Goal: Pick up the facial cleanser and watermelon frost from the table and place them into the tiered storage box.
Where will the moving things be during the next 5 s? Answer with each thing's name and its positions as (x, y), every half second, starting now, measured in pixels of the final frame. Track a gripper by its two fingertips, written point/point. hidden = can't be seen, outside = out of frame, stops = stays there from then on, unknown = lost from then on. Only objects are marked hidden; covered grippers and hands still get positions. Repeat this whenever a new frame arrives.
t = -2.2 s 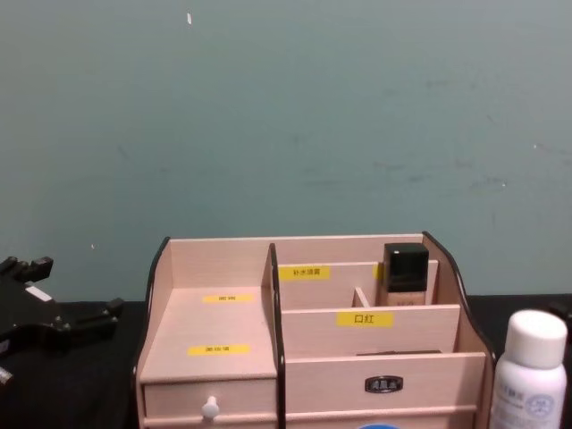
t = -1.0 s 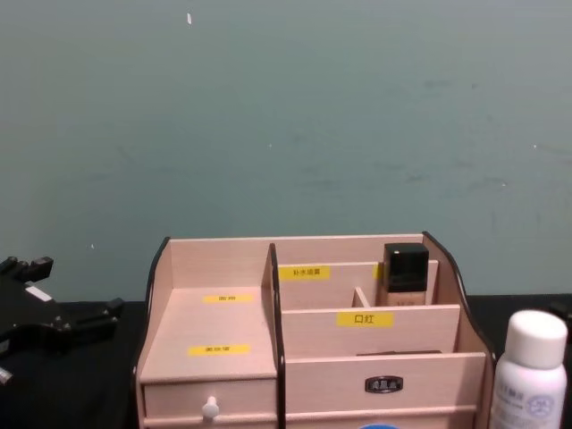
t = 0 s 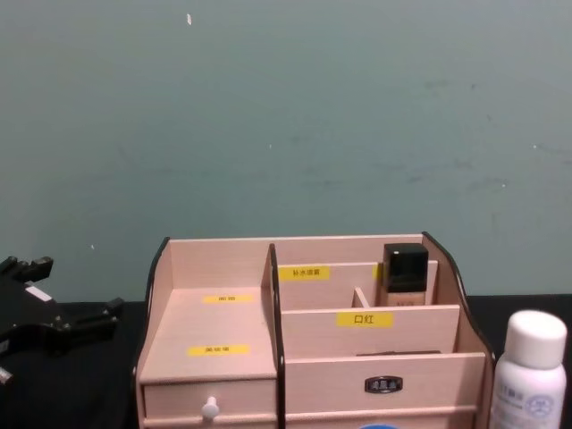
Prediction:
white spray bottle: (525, 417) (525, 417) (525, 417) (525, 417) (525, 417) (525, 417) (526, 416) (520, 392) (502, 334) (484, 276) (425, 240)
robot's right gripper: outside outside outside (527, 421)/outside (493, 405)/(555, 357) (486, 403)/(548, 357) (489, 399)/(543, 359) (496, 392)/(535, 363) (500, 374)/(538, 347) (465, 268)/(503, 241) (358, 185)/(395, 160)

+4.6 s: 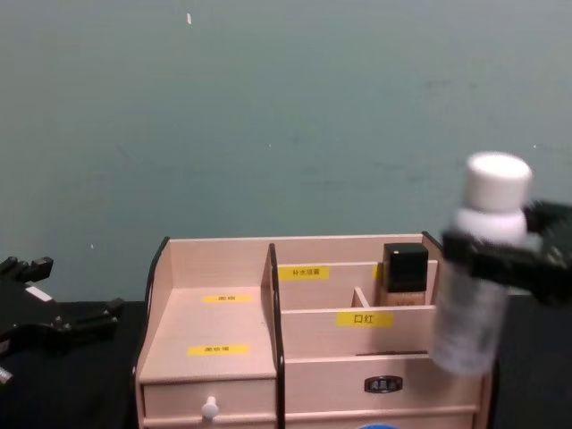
white spray bottle: (480, 265) (411, 234) (354, 210) (344, 214) (335, 220) (332, 228) (331, 243) (331, 263) (330, 273) (329, 279) (328, 282)
robot's right gripper: (443, 237)/(481, 210) (345, 183)/(382, 158) (321, 189)/(357, 168) (310, 191)/(345, 171) (298, 198)/(332, 178) (297, 207)/(331, 187) (298, 225)/(332, 206) (298, 244)/(331, 226) (298, 257)/(330, 237) (292, 258)/(336, 233) (302, 243)/(354, 209)

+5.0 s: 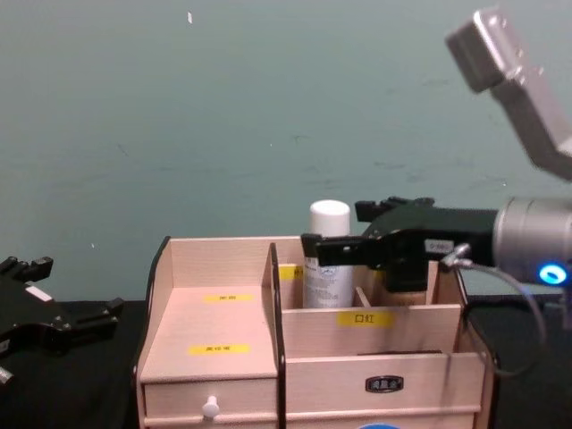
cream jar with blue lid: (377, 427) (377, 427) (377, 427) (377, 427) (377, 427) (377, 427) (377, 427) (377, 427) (375, 427) (365, 425) (318, 390)
robot's right gripper: (302, 243)/(354, 209) (355, 255)/(414, 225) (364, 397)/(433, 352) outside/(449, 417) outside outside/(418, 425) outside outside outside outside (286, 374)/(335, 338)

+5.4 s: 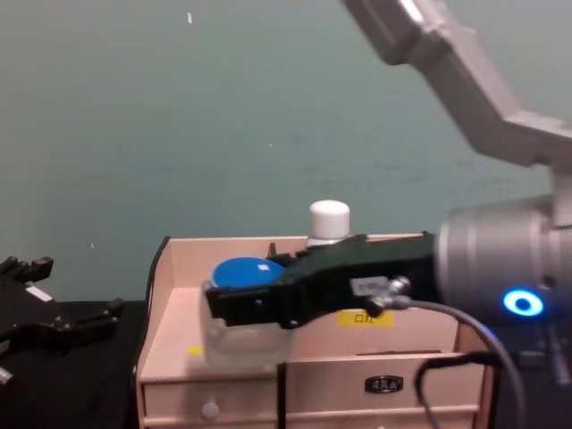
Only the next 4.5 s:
cream jar with blue lid: (248, 314) (223, 307) (224, 300) (225, 305) (224, 309) (221, 312) stops
robot's right gripper: (212, 299)/(265, 268) (185, 294)/(237, 266) (188, 285)/(238, 261) (191, 296)/(240, 271) (187, 299)/(243, 270) (187, 267)/(255, 231) (262, 154)/(335, 119) (429, 145)/(507, 112) (503, 214)/outside (502, 240)/outside

